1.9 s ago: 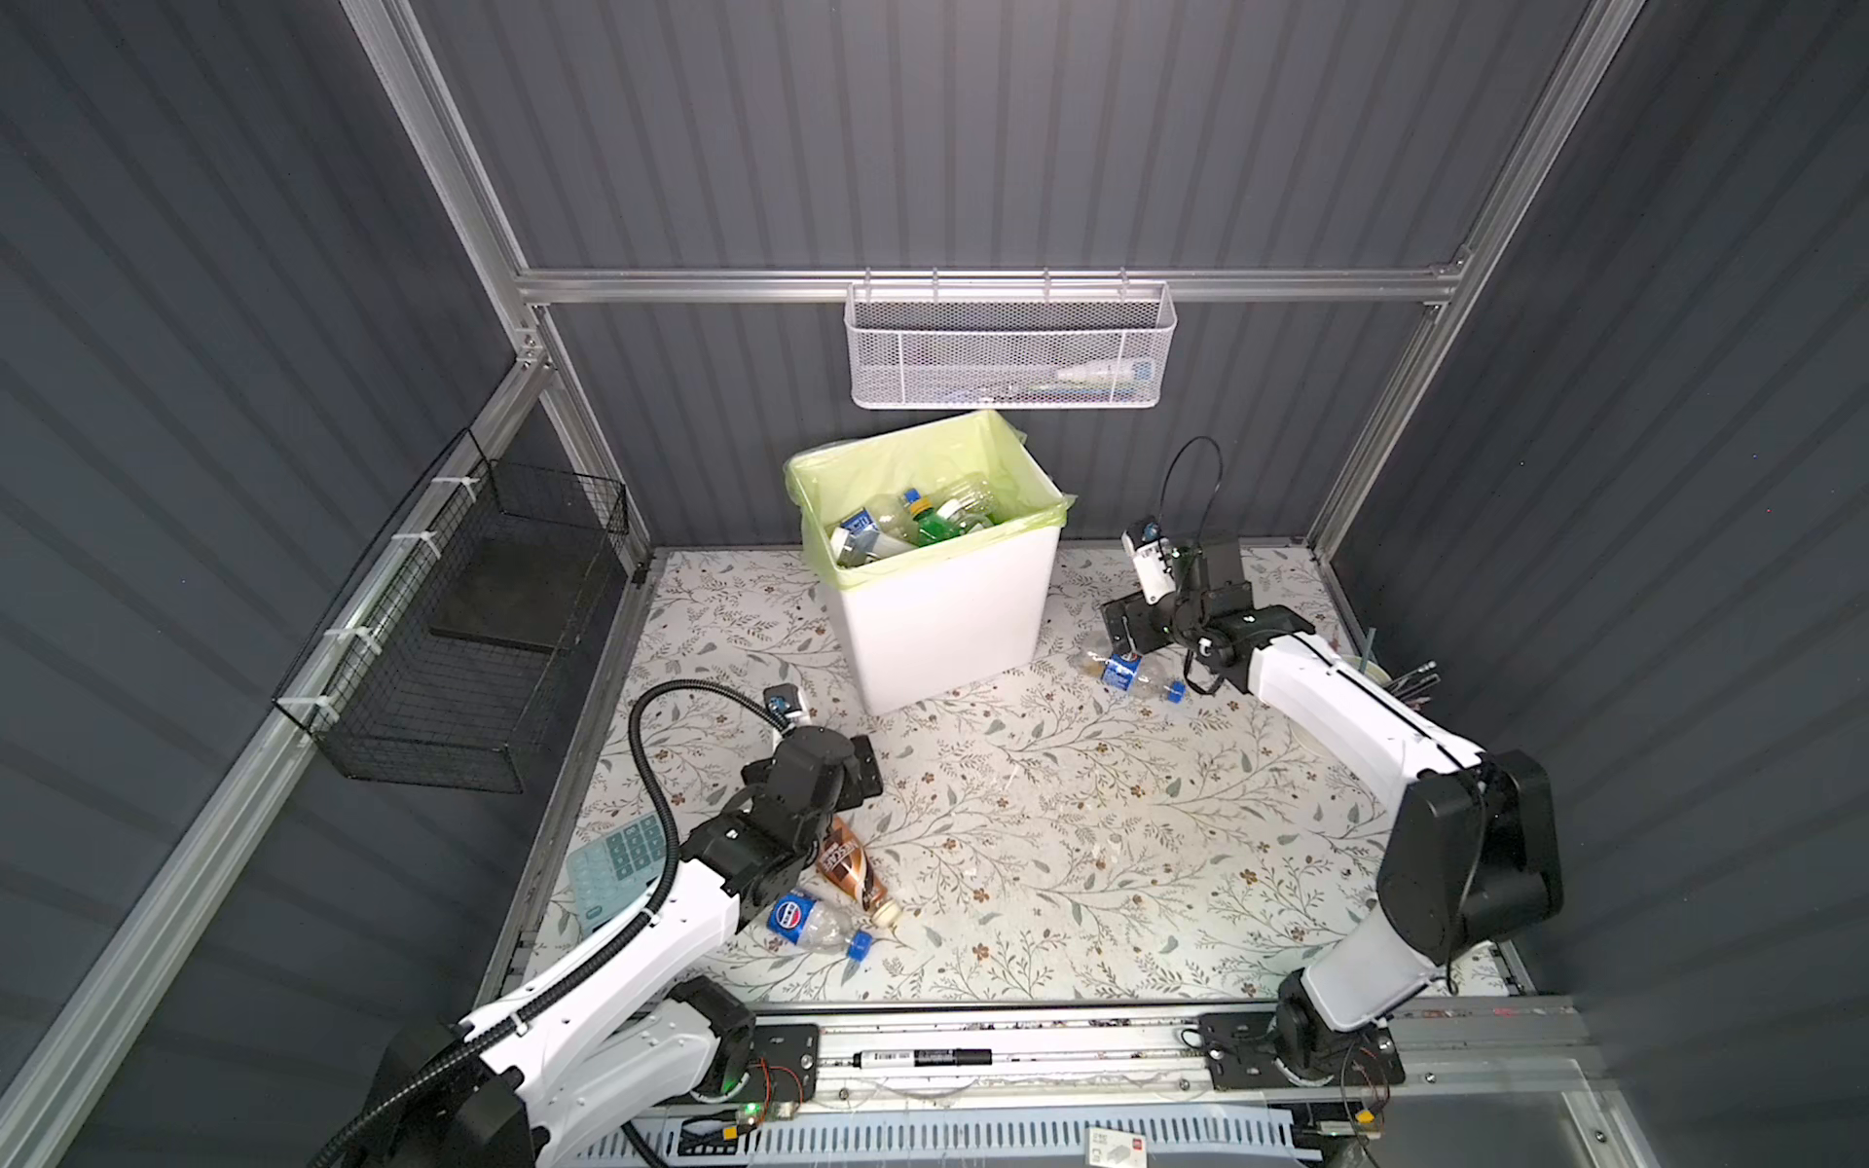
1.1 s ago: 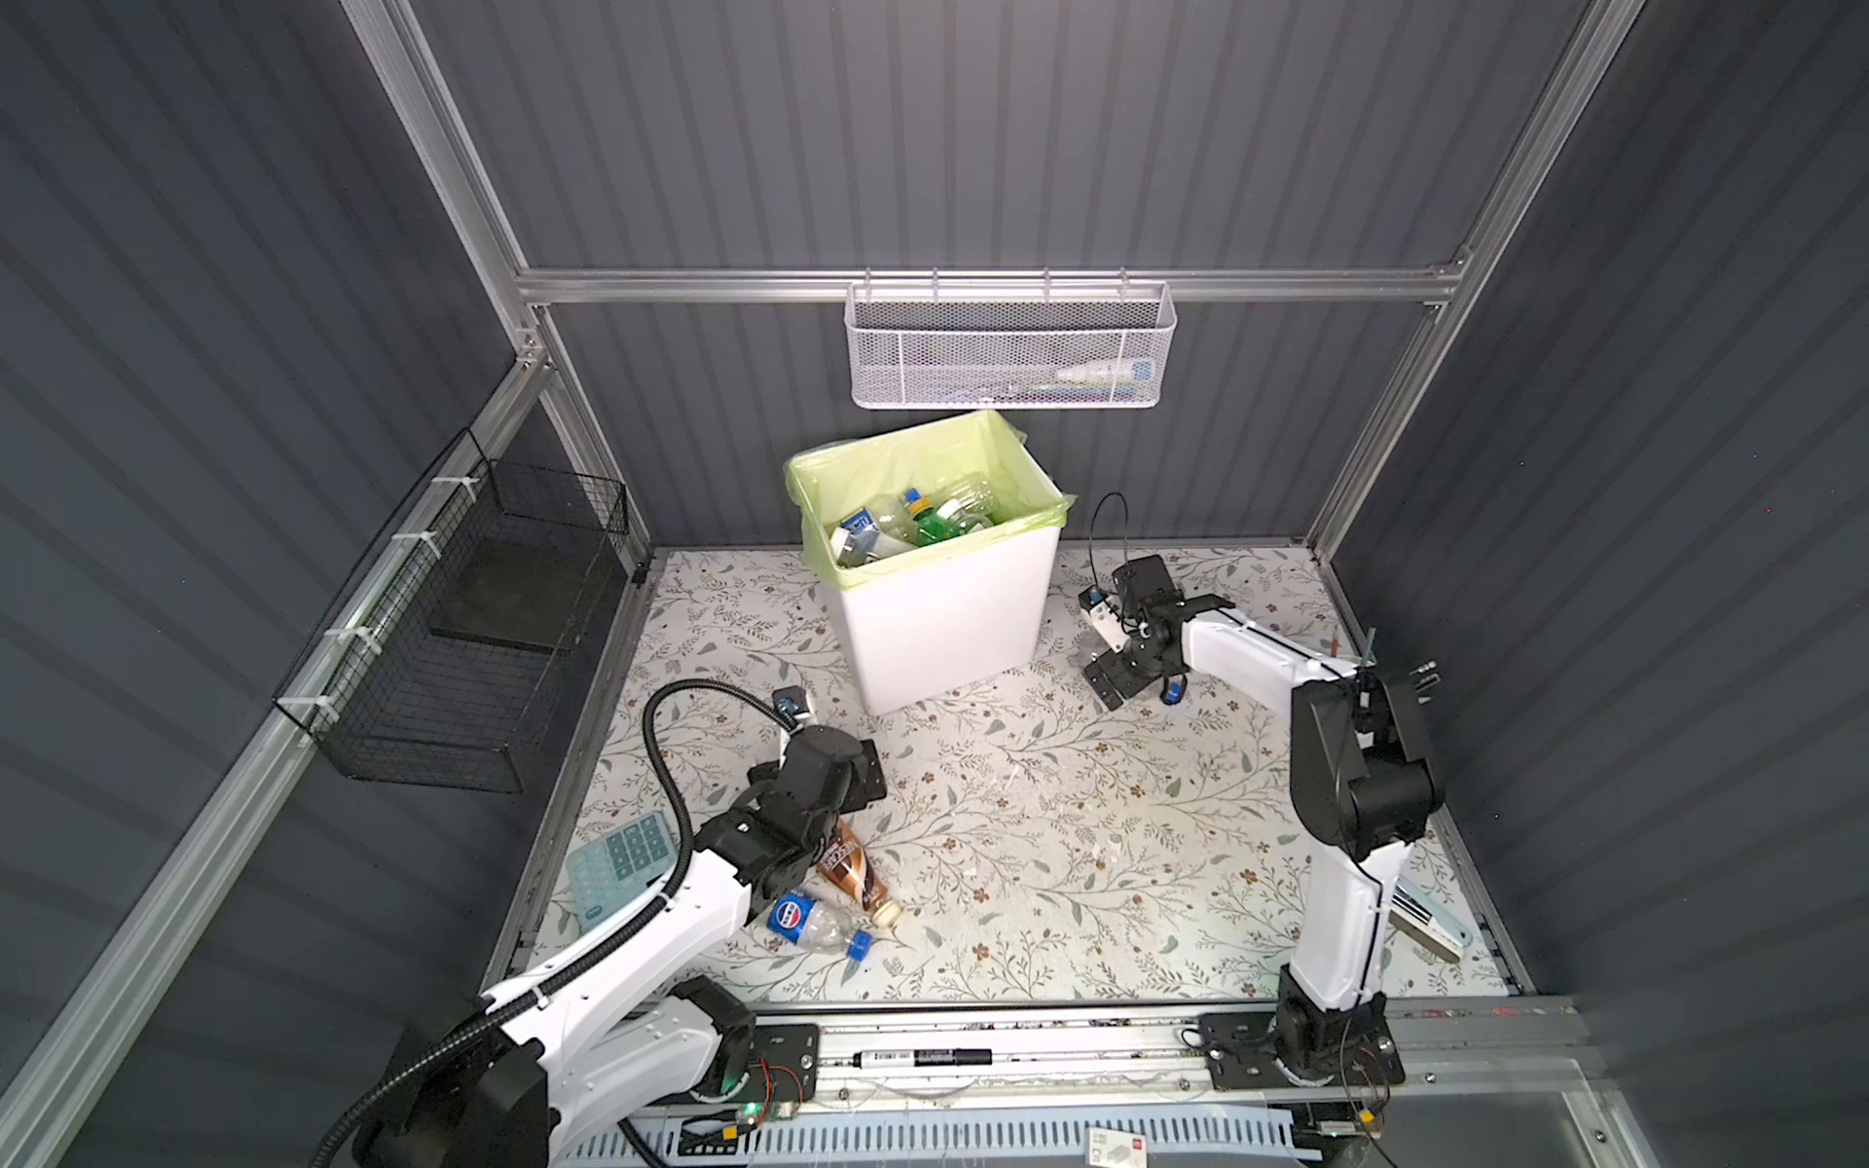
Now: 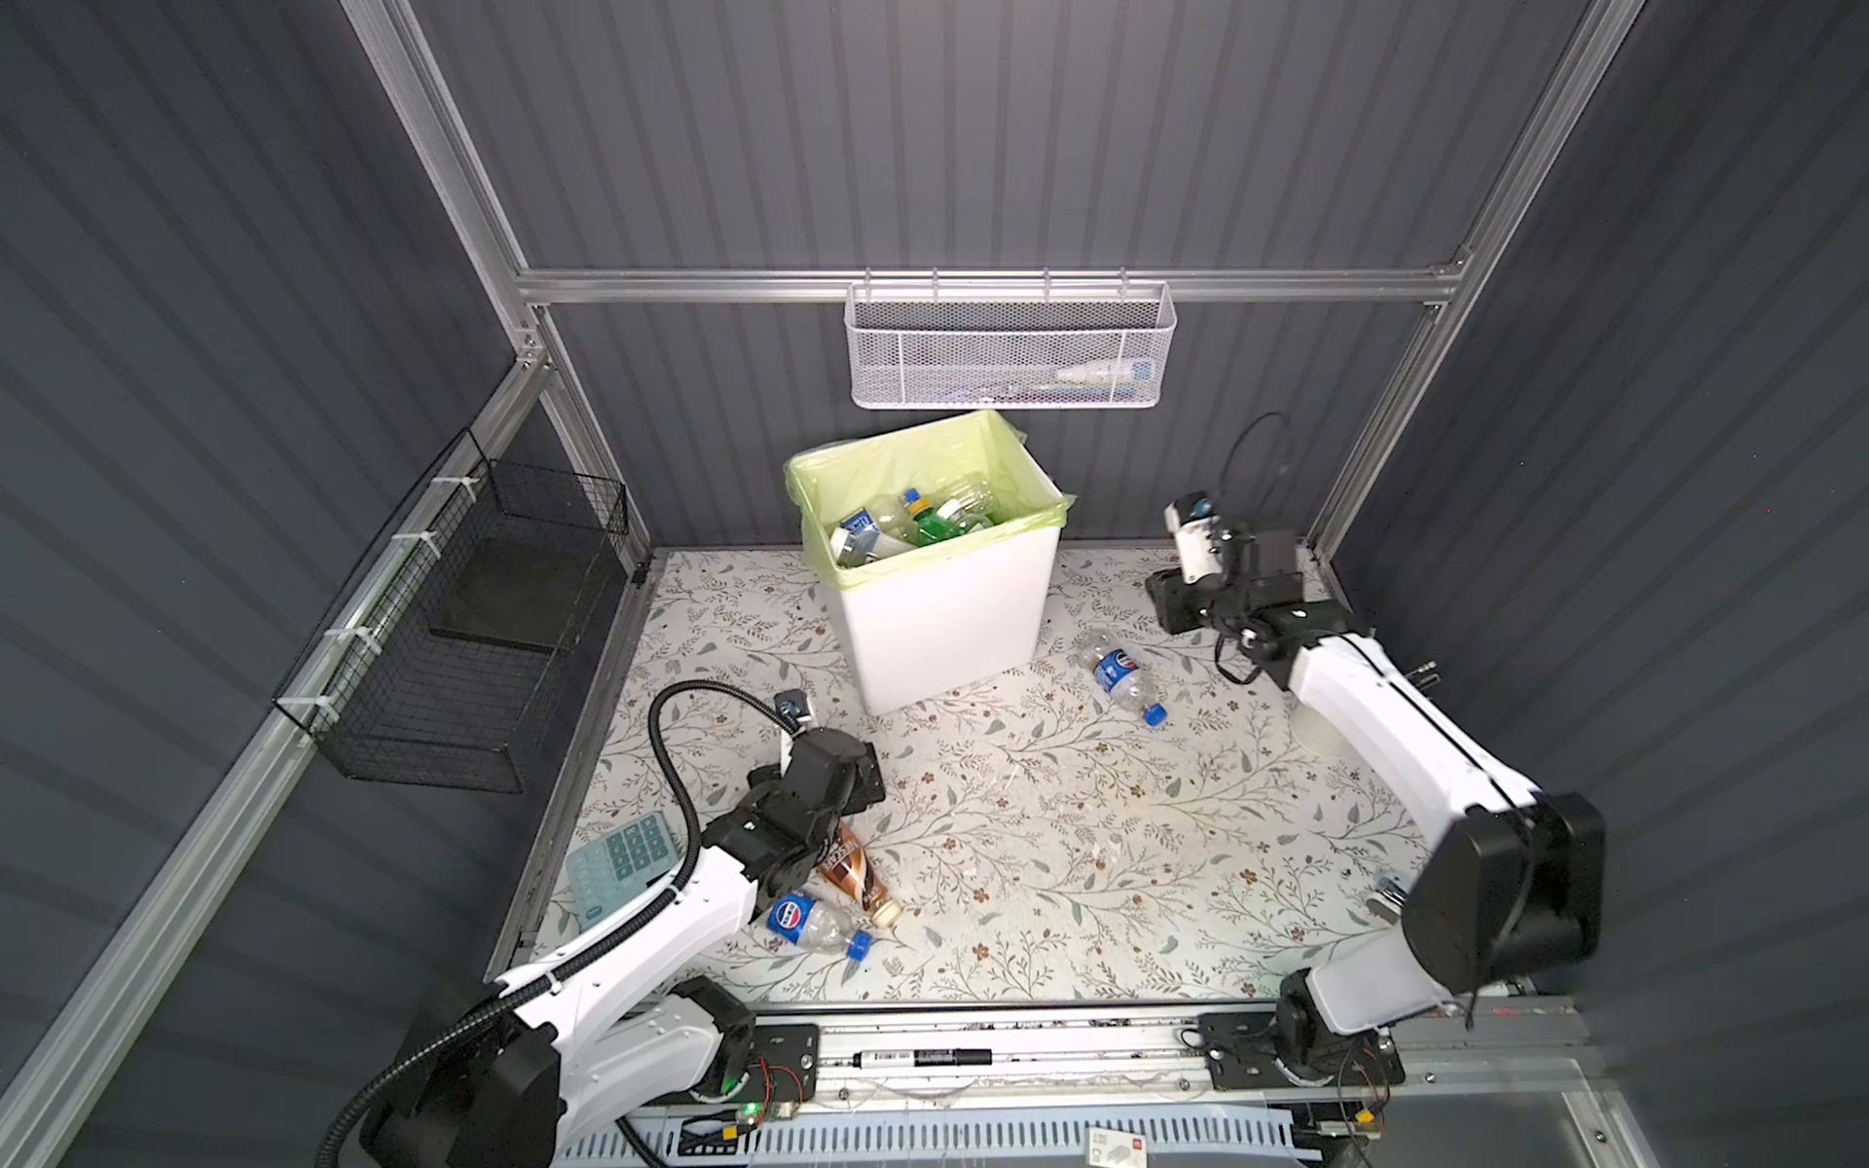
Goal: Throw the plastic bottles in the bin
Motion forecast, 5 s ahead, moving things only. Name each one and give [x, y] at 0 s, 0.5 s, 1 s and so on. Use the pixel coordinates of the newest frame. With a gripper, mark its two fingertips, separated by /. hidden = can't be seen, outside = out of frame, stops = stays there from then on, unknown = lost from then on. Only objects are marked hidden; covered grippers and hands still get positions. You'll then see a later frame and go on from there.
clear water bottle with blue label: [1124, 680] [1124, 680] [1124, 680] [1131, 665] [1165, 589] [1178, 493] [1082, 395] [933, 491] [882, 525] [870, 534] [870, 534]
robot's left gripper: [792, 768]/[865, 751] [797, 766]/[870, 749] [797, 766]/[870, 748] [796, 768]/[869, 751] [793, 769]/[866, 751] [786, 775]/[859, 756] [789, 775]/[862, 755] [788, 775]/[860, 754] [759, 773]/[834, 750] [765, 787]/[839, 764] [800, 828]/[868, 790]
robot's right gripper: [1145, 584]/[1177, 575] [1140, 543]/[1204, 528] [1107, 660]/[1161, 645] [1102, 684]/[1144, 670] [1109, 663]/[1136, 656] [1193, 493]/[1228, 488] [997, 402]/[1041, 383] [1008, 486]/[1078, 455] [1072, 588]/[1138, 570] [1126, 653]/[1192, 649] [1139, 660]/[1205, 662]

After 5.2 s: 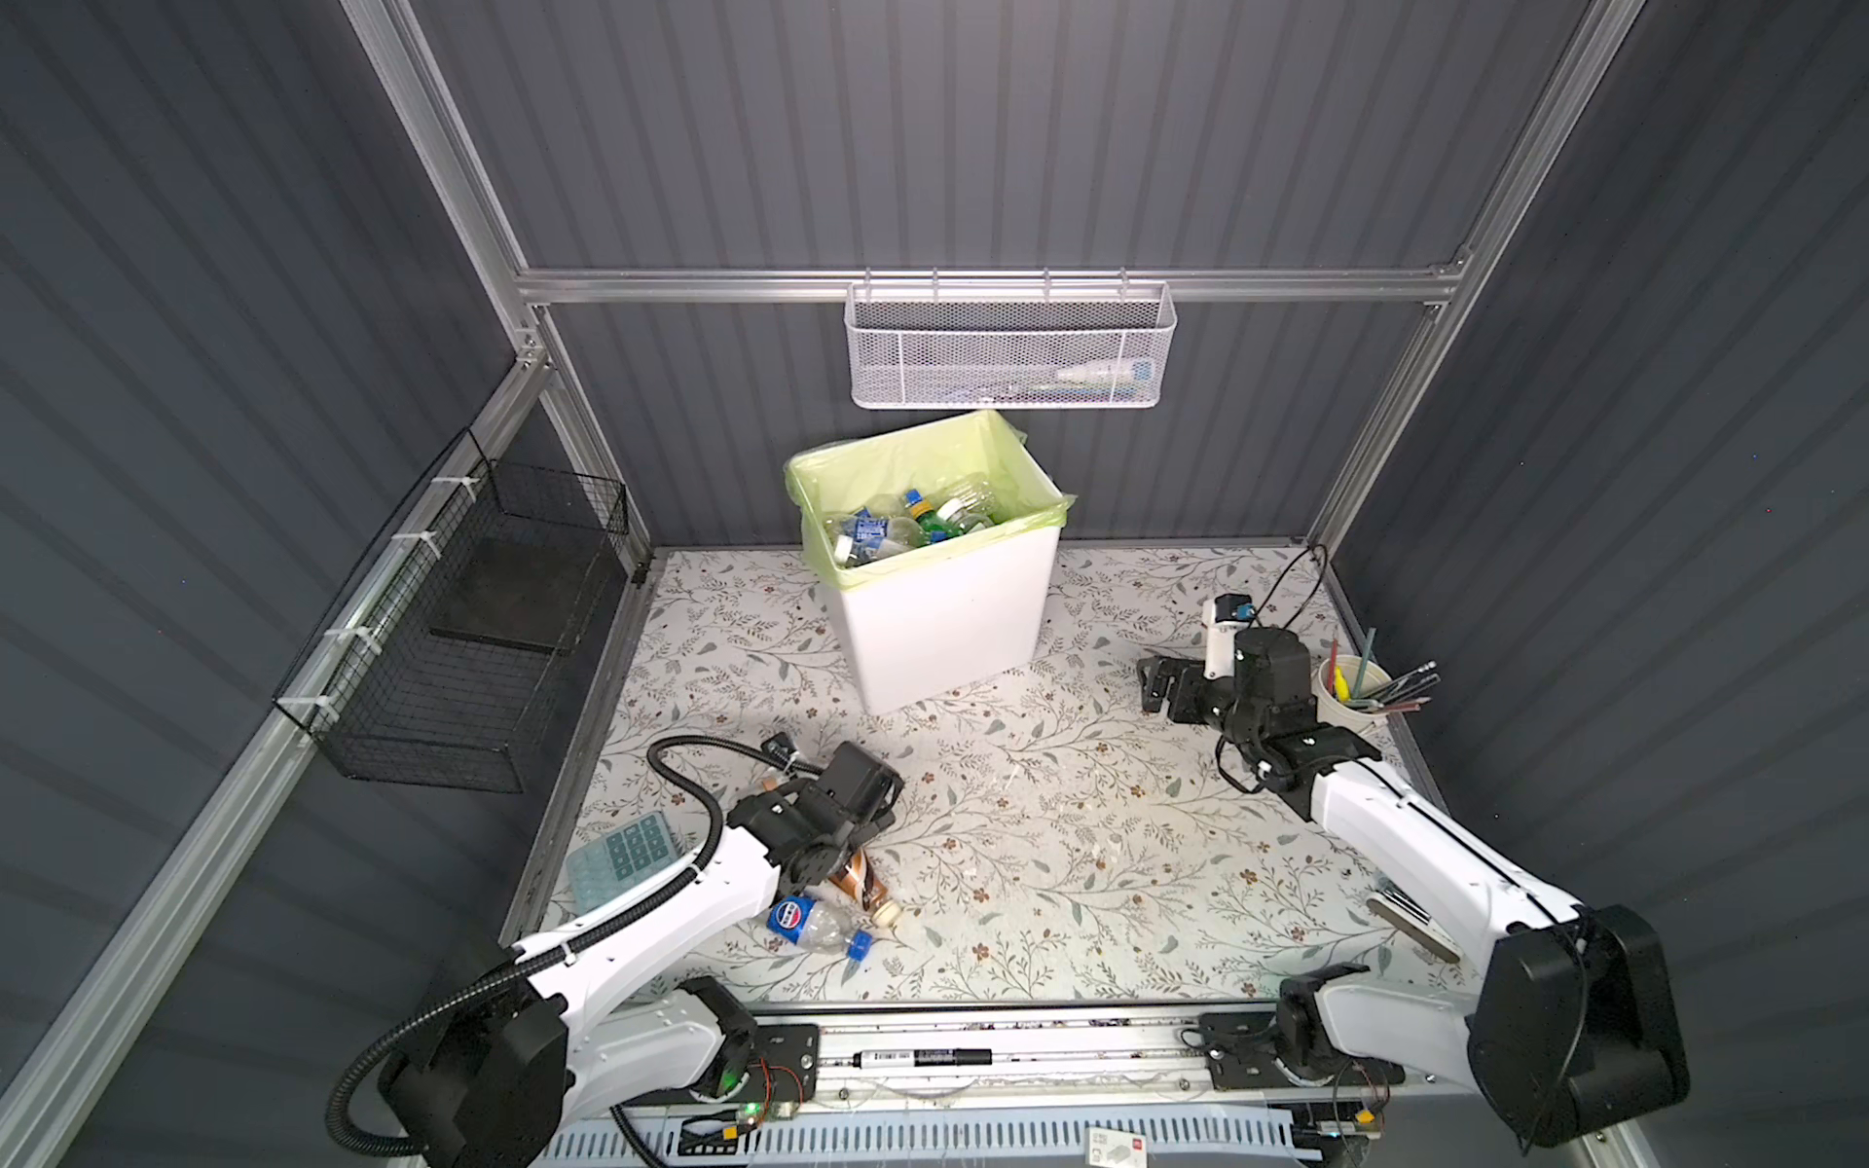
brown drink bottle: [853, 870] [861, 879] [875, 875] [900, 851] [884, 756] [794, 480] [933, 464] [975, 511] stops
robot's left gripper: [799, 840]/[865, 799] [814, 845]/[872, 805] [842, 839]/[890, 806] [870, 820]/[901, 800] [888, 715]/[923, 705] [796, 421]/[852, 422] [869, 467]/[946, 472] [792, 489]/[879, 486] [714, 722]/[789, 681] [713, 867]/[778, 805] [744, 927]/[807, 865]

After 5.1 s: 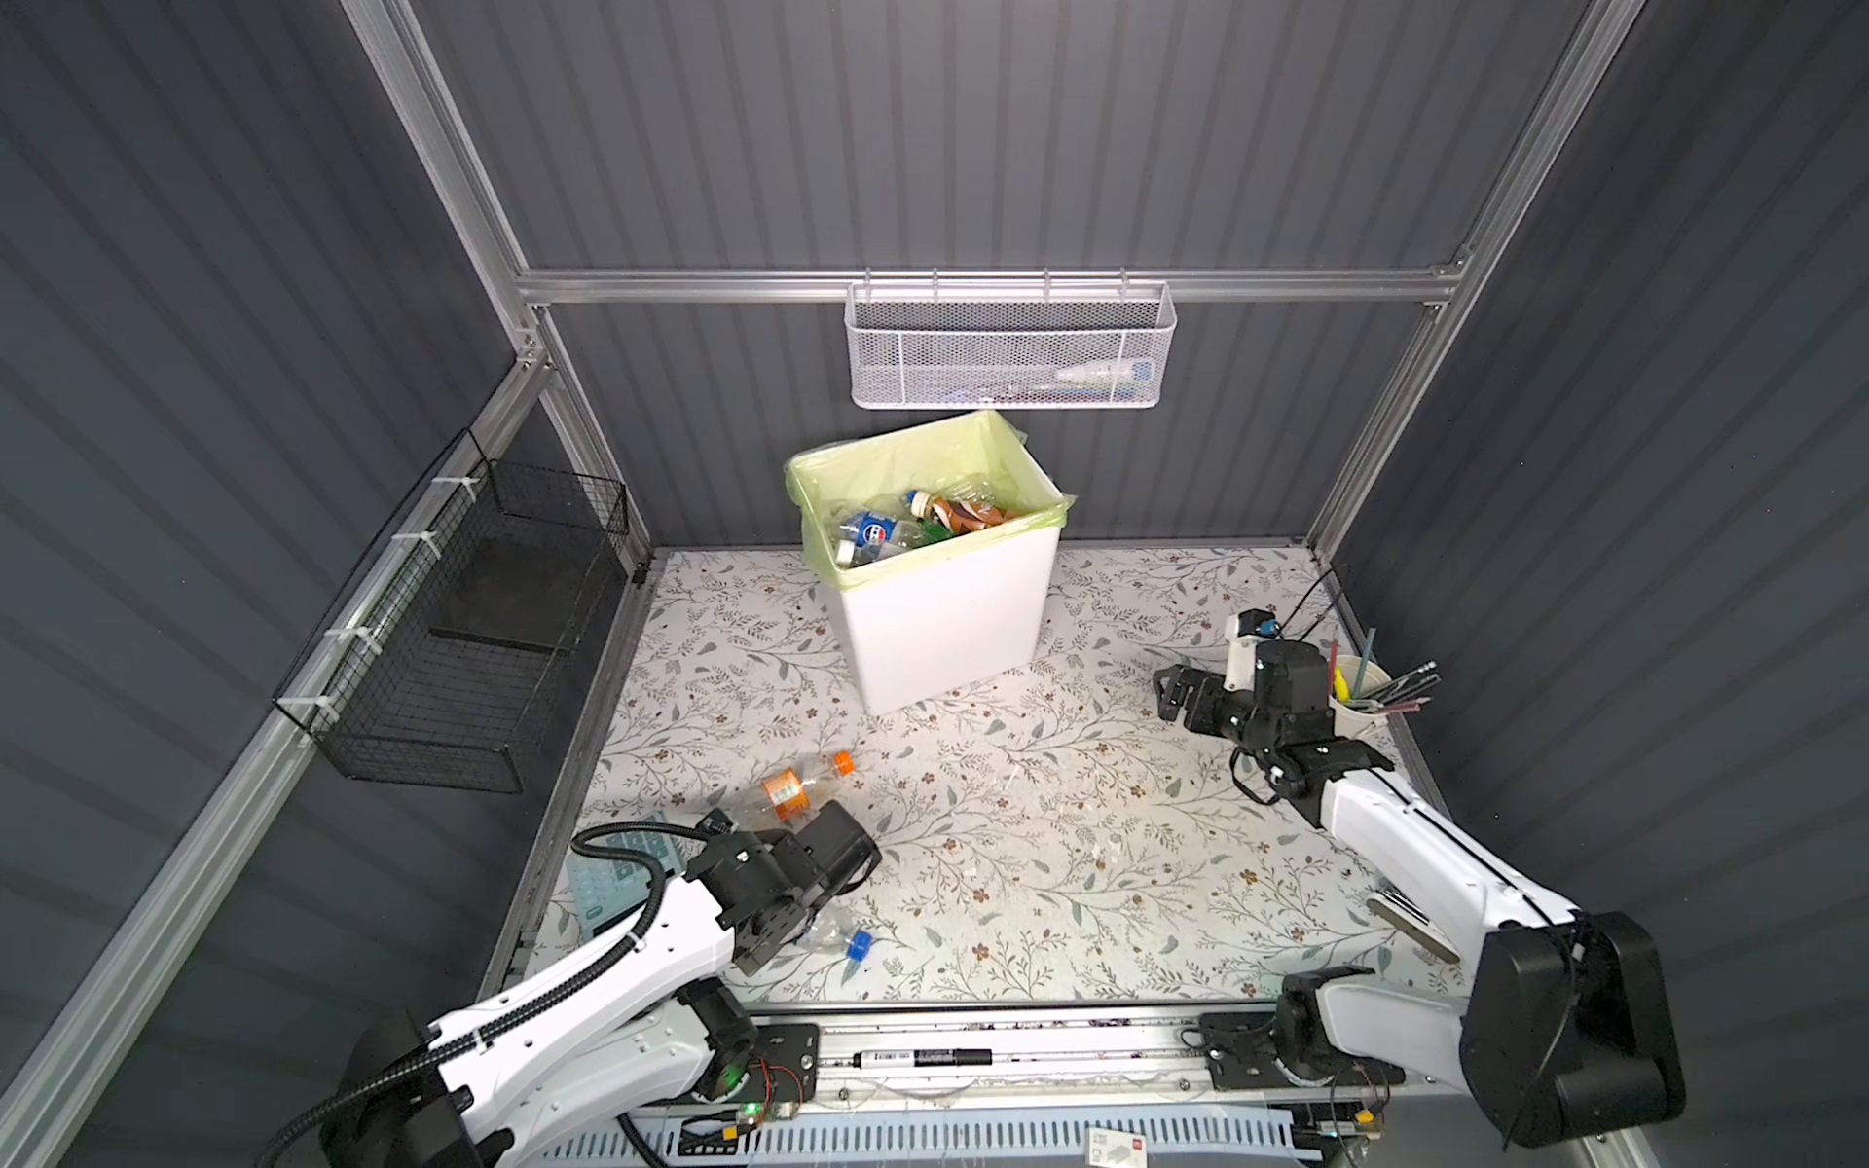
Pepsi bottle with blue cap: [803, 920] [806, 923] [850, 879] [894, 683] [887, 447] hidden [873, 488] stops
clear bottle with orange cap: [794, 788] [794, 788] [794, 788] hidden [794, 788] [794, 788] [794, 788] [794, 788] [794, 788] [798, 791] [806, 742]
robot's left gripper: [754, 930]/[816, 868] [795, 923]/[840, 880] [849, 867]/[877, 846] [888, 675]/[922, 670] [863, 428]/[913, 437] [884, 444]/[962, 463] [805, 494]/[892, 513] [760, 650]/[829, 689] [769, 719]/[824, 770] [780, 784]/[818, 829] [822, 755]/[850, 779]

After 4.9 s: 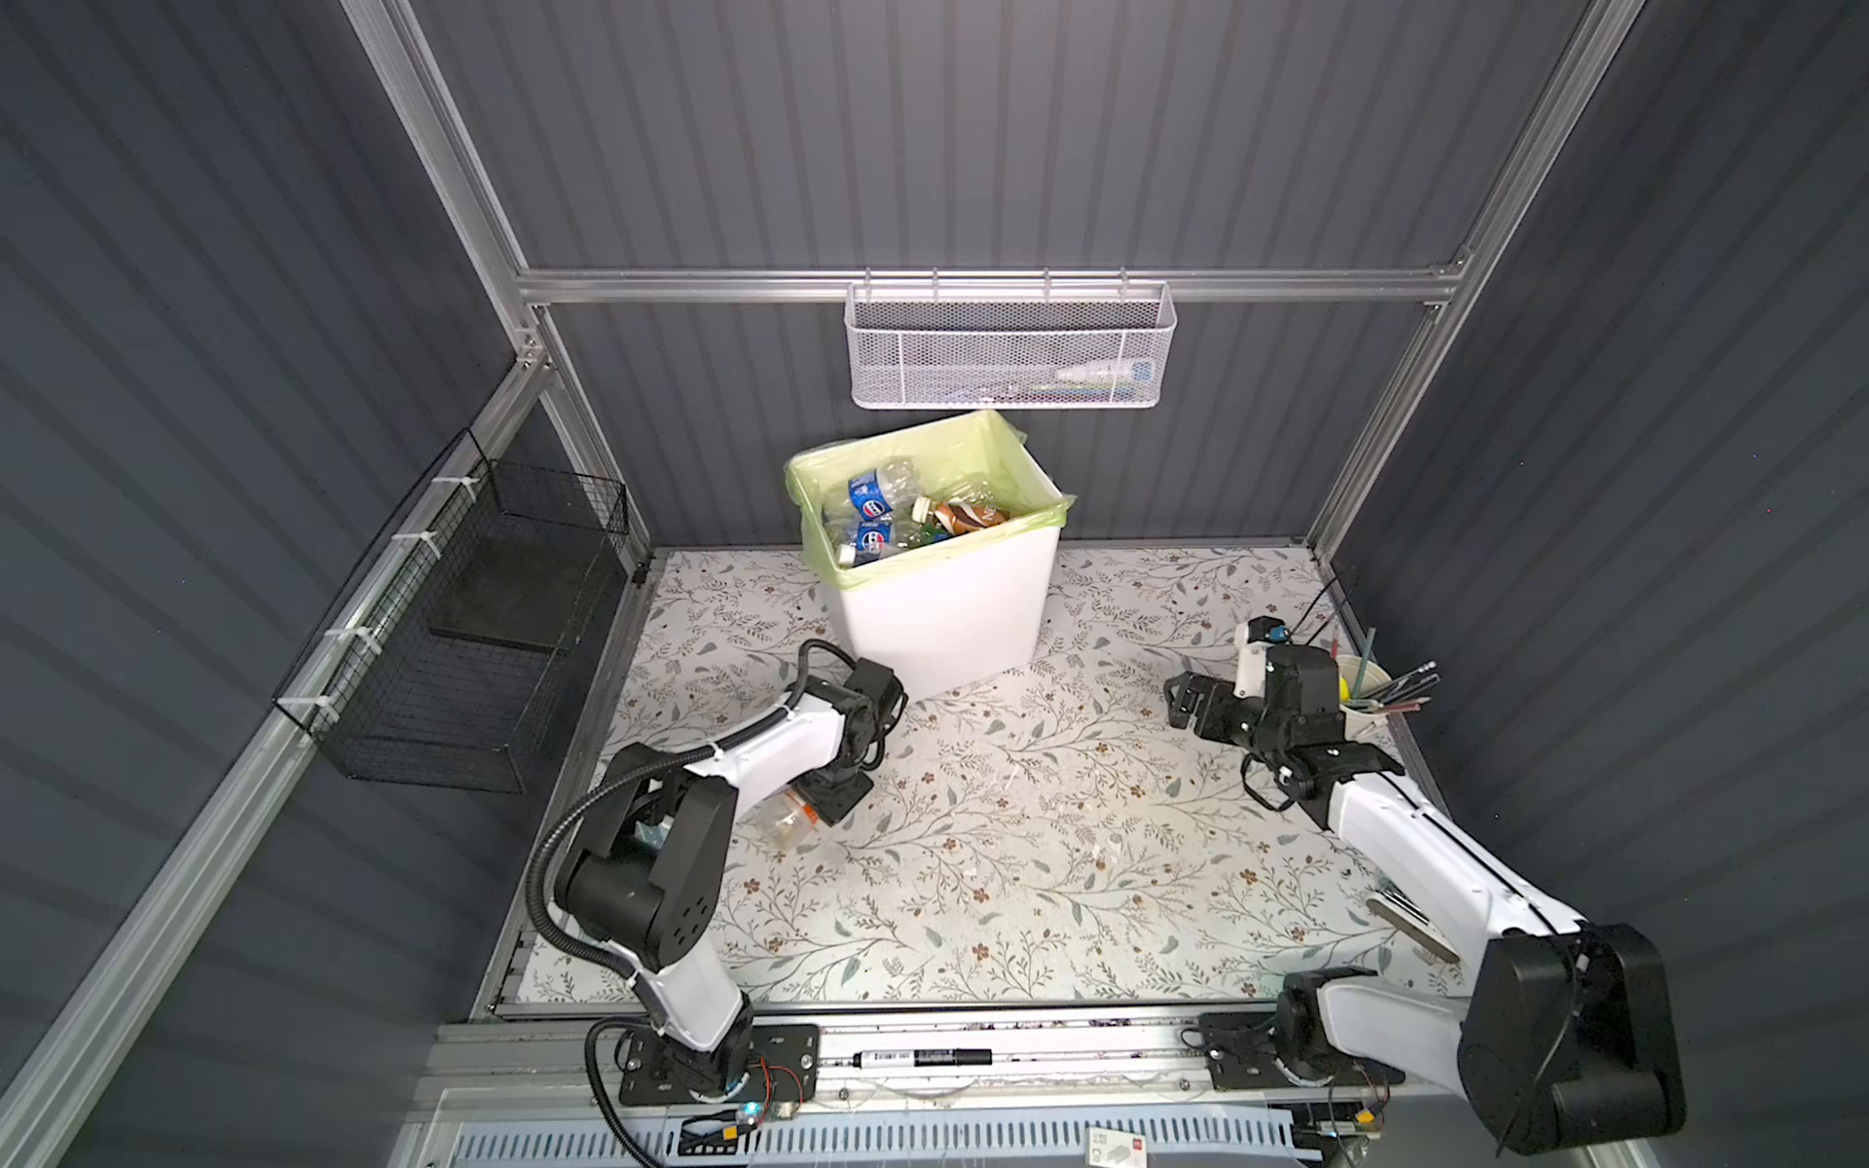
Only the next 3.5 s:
clear bottle with orange cap: [809, 797] [798, 589] [826, 454] [978, 459] stops
robot's left gripper: [803, 784]/[829, 810] [804, 585]/[847, 604] [857, 389]/[906, 403] [889, 444]/[968, 464] [826, 504]/[912, 519] [724, 682]/[802, 680] [696, 724]/[767, 714] [727, 718]/[793, 713]
robot's right gripper: [1170, 683]/[1233, 694] [1171, 680]/[1235, 691] [1175, 673]/[1239, 683] [1183, 674]/[1249, 684] [1200, 673]/[1272, 677] [1211, 705]/[1284, 704] [1224, 681]/[1294, 685] [1223, 682]/[1294, 686]

